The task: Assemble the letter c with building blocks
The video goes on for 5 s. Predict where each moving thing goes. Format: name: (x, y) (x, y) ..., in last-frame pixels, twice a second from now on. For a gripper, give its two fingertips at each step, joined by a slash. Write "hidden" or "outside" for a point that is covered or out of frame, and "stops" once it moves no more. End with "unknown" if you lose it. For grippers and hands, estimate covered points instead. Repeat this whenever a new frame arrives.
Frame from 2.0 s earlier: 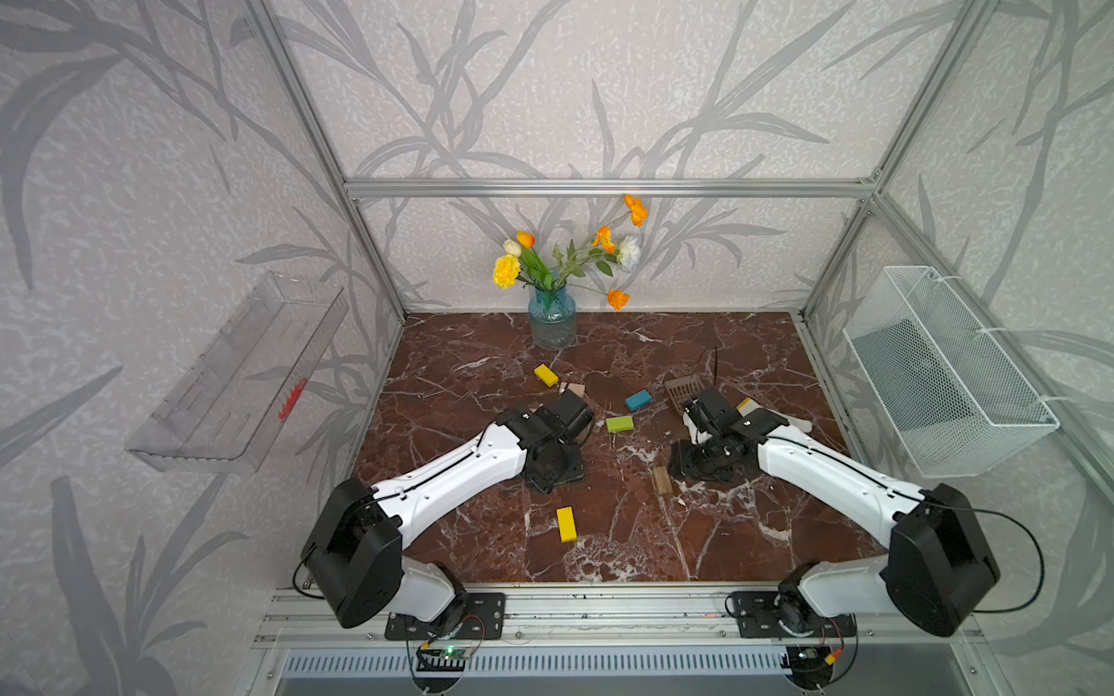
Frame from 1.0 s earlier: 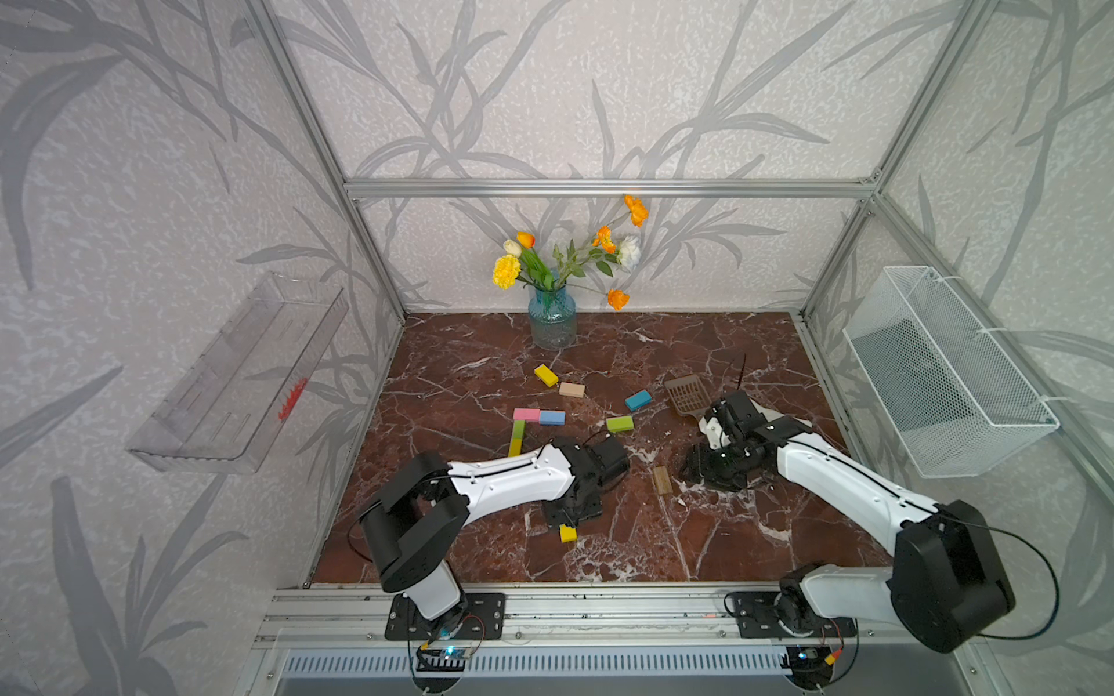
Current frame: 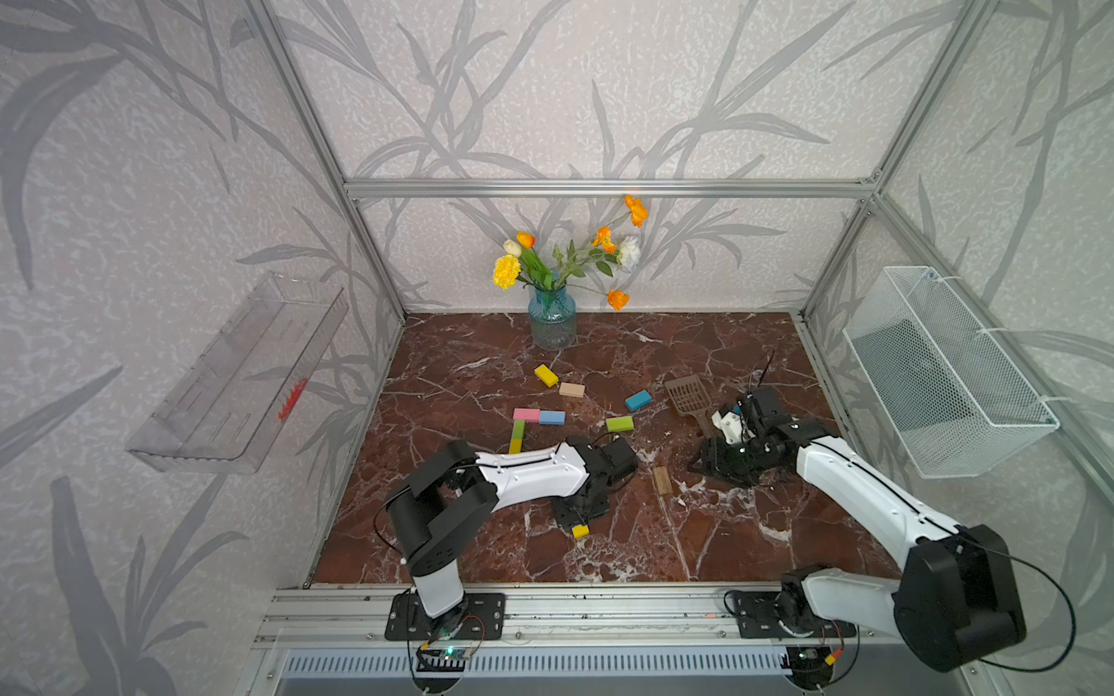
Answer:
long yellow block: (578, 522) (607, 513) (658, 510) (668, 511) stops
robot's left gripper: (568, 521)/(585, 516) (601, 511)/(613, 508) (651, 509)/(664, 507) (666, 513)/(679, 512) (666, 509)/(678, 508) (662, 511)/(675, 509) (659, 507)/(684, 504) (635, 496)/(660, 491) (607, 481)/(629, 475) (602, 483)/(624, 478) (598, 481)/(619, 477)
robot's right gripper: (689, 468)/(711, 476) (688, 475)/(708, 483) (702, 471)/(717, 479) (706, 471)/(721, 480) (706, 473)/(720, 482) (705, 473)/(720, 482) (705, 473)/(720, 483) (699, 488)/(713, 494) (691, 489)/(698, 491) (678, 466)/(679, 466) (664, 459)/(665, 459)

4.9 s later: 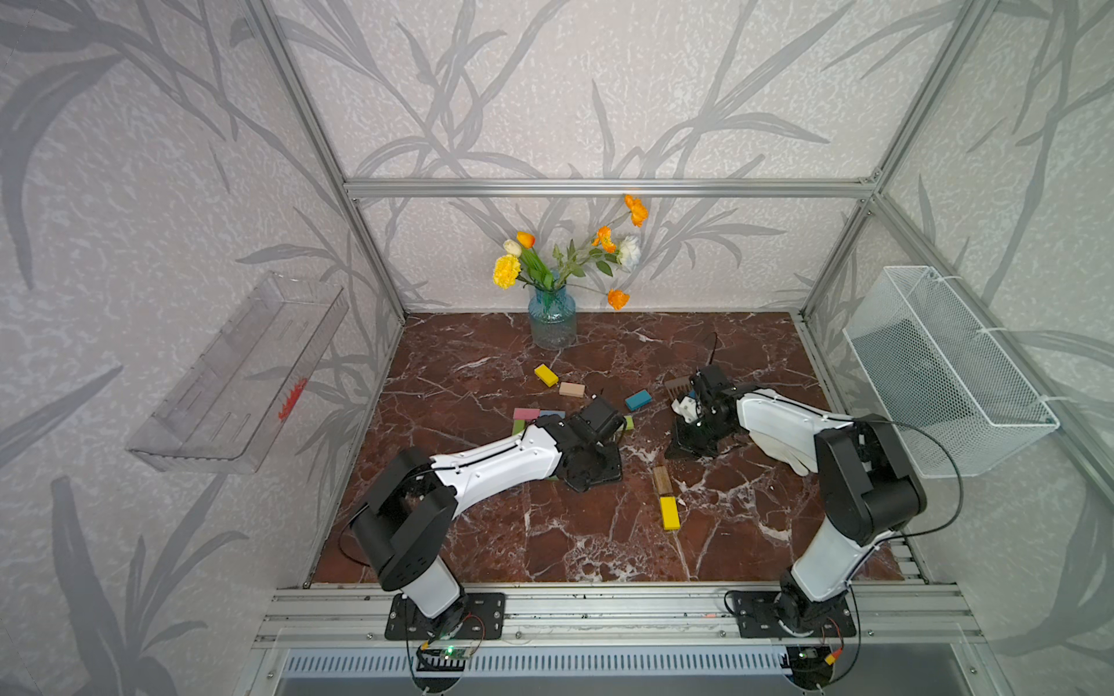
robot's right gripper: (665, 457)/(666, 457) (660, 461)/(661, 461) (660, 461)/(661, 461) (661, 463)/(662, 464) (661, 460)/(666, 462) (658, 465)/(684, 468) (653, 477)/(676, 477) (654, 480)/(667, 480) (644, 463)/(657, 463) (648, 464)/(670, 463) (664, 502)/(687, 502)

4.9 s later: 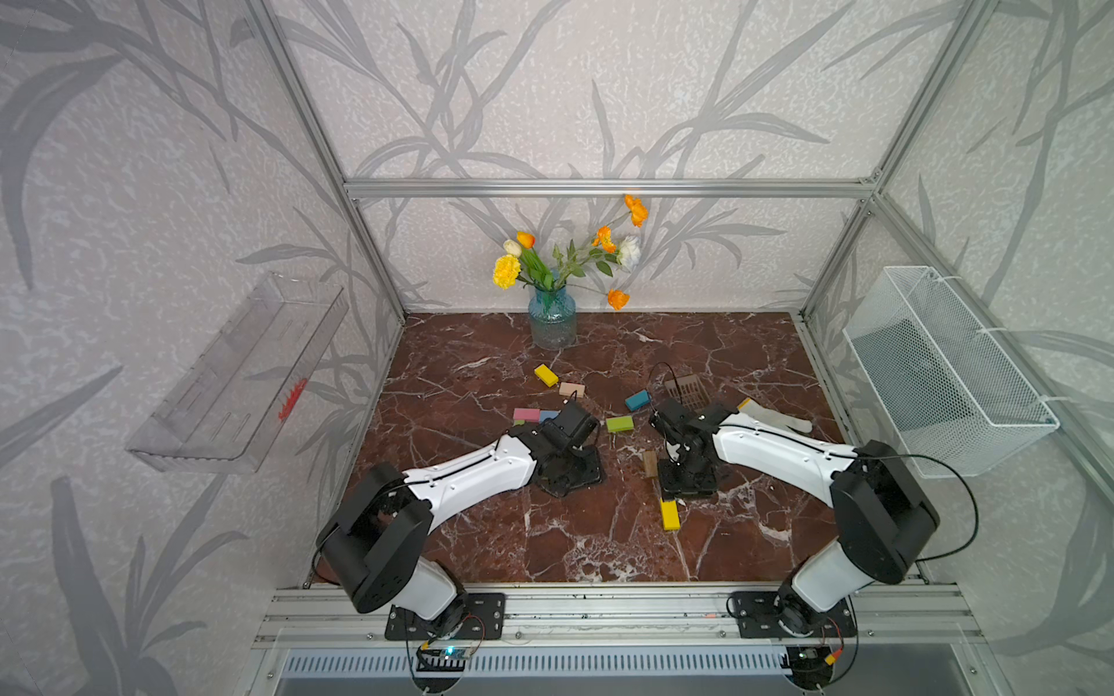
long yellow block: (668, 513) (668, 513) (668, 513) (656, 498) stops
robot's left gripper: (583, 483)/(604, 477) (584, 482)/(604, 476) (586, 481)/(605, 475) (587, 482)/(605, 476) (588, 479)/(606, 473) (588, 480)/(606, 474) (588, 480)/(606, 474) (582, 459)/(609, 451) (595, 428)/(624, 423) (598, 424)/(627, 421) (605, 421)/(634, 419)
robot's right gripper: (663, 499)/(686, 499) (659, 509)/(681, 509) (662, 513)/(676, 513) (649, 498)/(663, 498) (651, 494)/(665, 494) (650, 491)/(665, 490) (643, 489)/(673, 488) (670, 458)/(699, 464) (685, 461)/(713, 469) stops

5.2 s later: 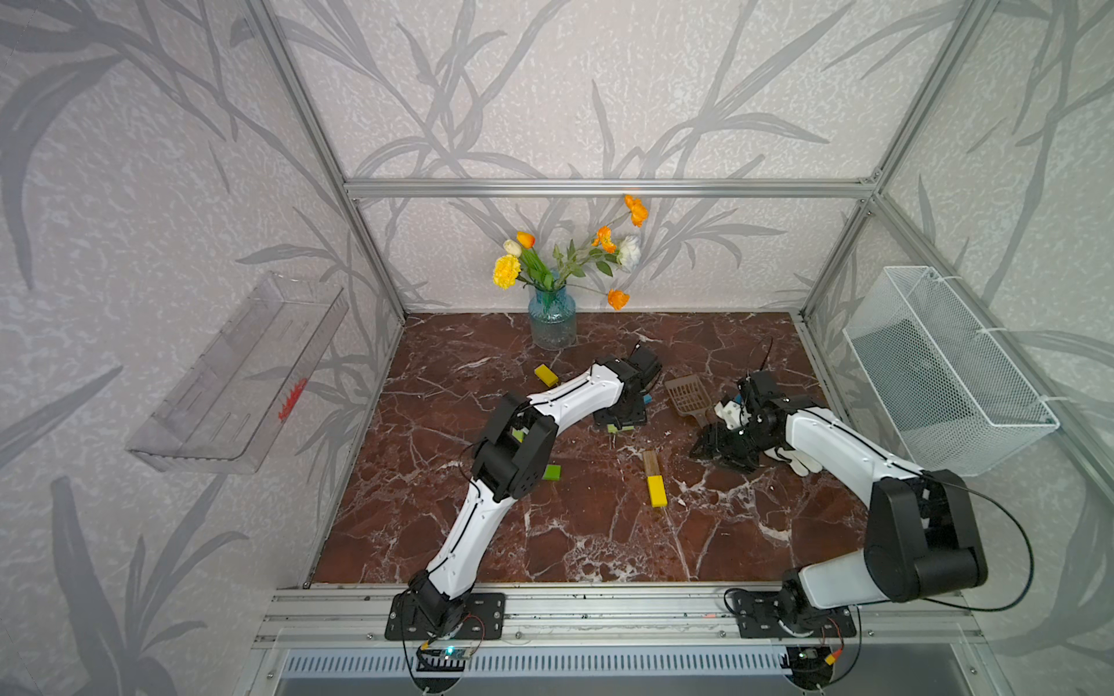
lime green block: (620, 423) (620, 423) (635, 428) (648, 426) (655, 431) (655, 436) stops
robot's left gripper: (605, 424)/(634, 421) (608, 427)/(634, 425) (620, 434)/(644, 433) (643, 424)/(667, 421) (642, 434)/(666, 431) (642, 441)/(666, 438) (641, 441)/(665, 438) (642, 446)/(666, 443) (644, 446)/(670, 443) (643, 447)/(670, 443) (640, 436)/(668, 433)

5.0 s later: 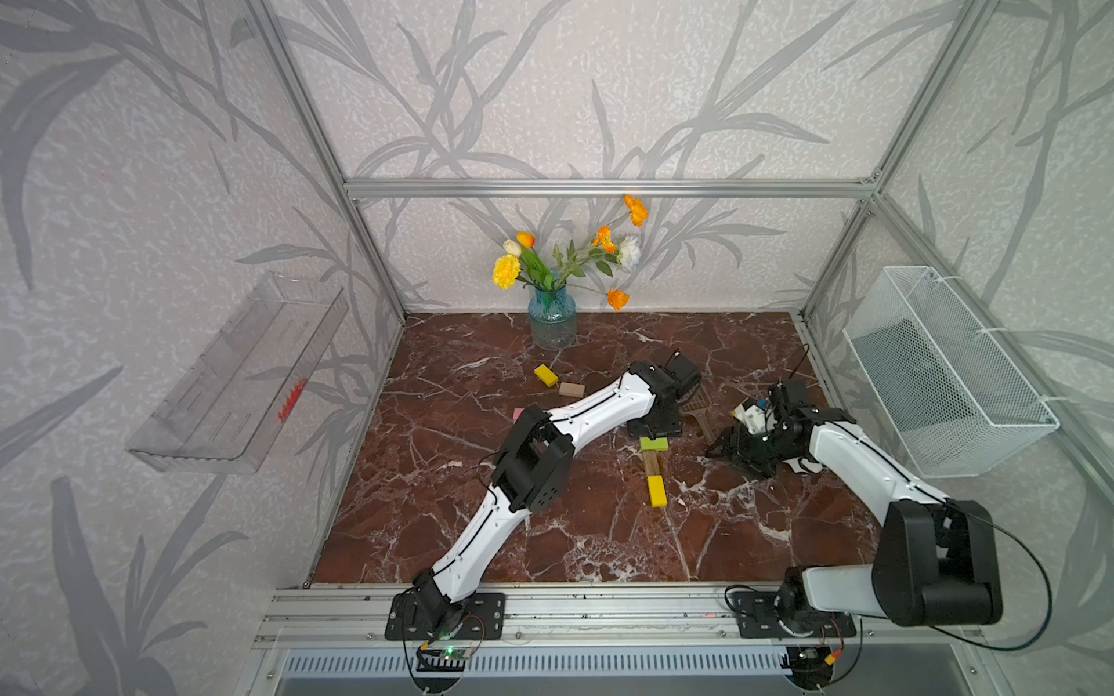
robot's left gripper: (639, 434)/(668, 432) (611, 420)/(639, 416) (584, 432)/(609, 424) (572, 427)/(593, 417) (573, 426)/(593, 415) (575, 424)/(594, 414) (565, 427)/(586, 417) (572, 449)/(593, 441) (586, 464)/(605, 458) (591, 477)/(609, 471) (595, 477)/(613, 471)
robot's right gripper: (707, 455)/(727, 468) (678, 422)/(699, 428) (641, 399)/(666, 395) (621, 400)/(651, 389) (622, 402)/(649, 389) (625, 405)/(646, 394) (630, 408)/(651, 401) (647, 440)/(673, 435) (663, 486)/(691, 482) (668, 514)/(696, 510) (659, 514)/(687, 510)

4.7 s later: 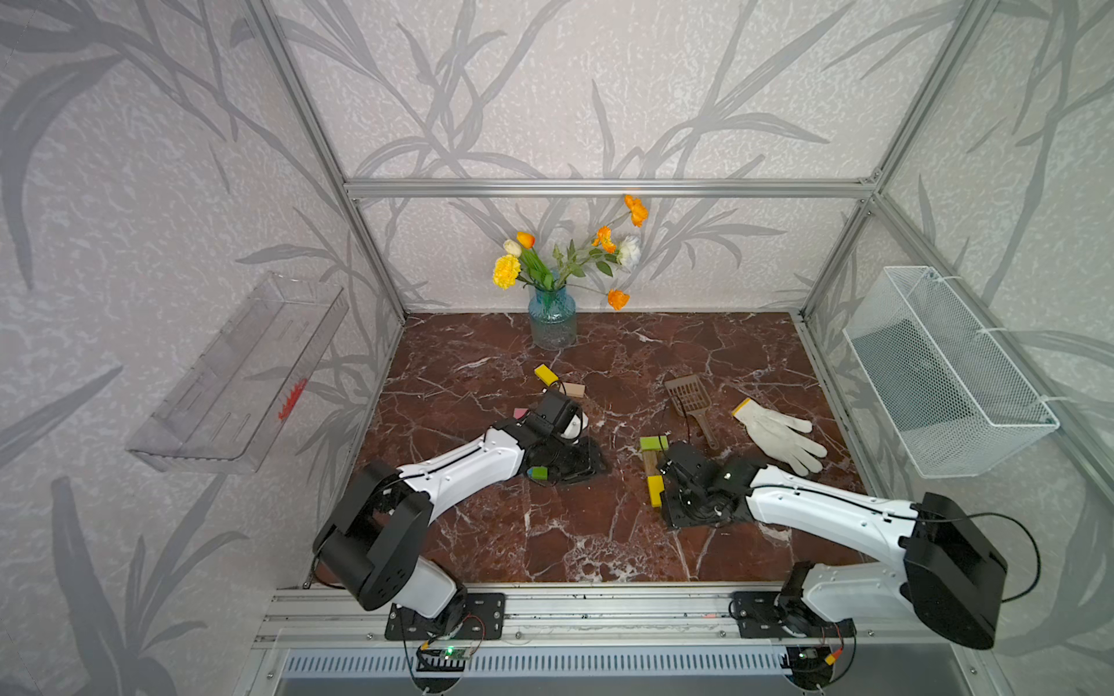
robot's right gripper: (664, 515)/(692, 511) (660, 517)/(688, 513) (657, 518)/(685, 515) (655, 518)/(683, 516) (654, 516)/(683, 513) (652, 515)/(681, 512) (651, 513)/(681, 510) (653, 513)/(681, 509) (653, 511)/(681, 508) (651, 511)/(688, 506) (667, 474)/(702, 477)

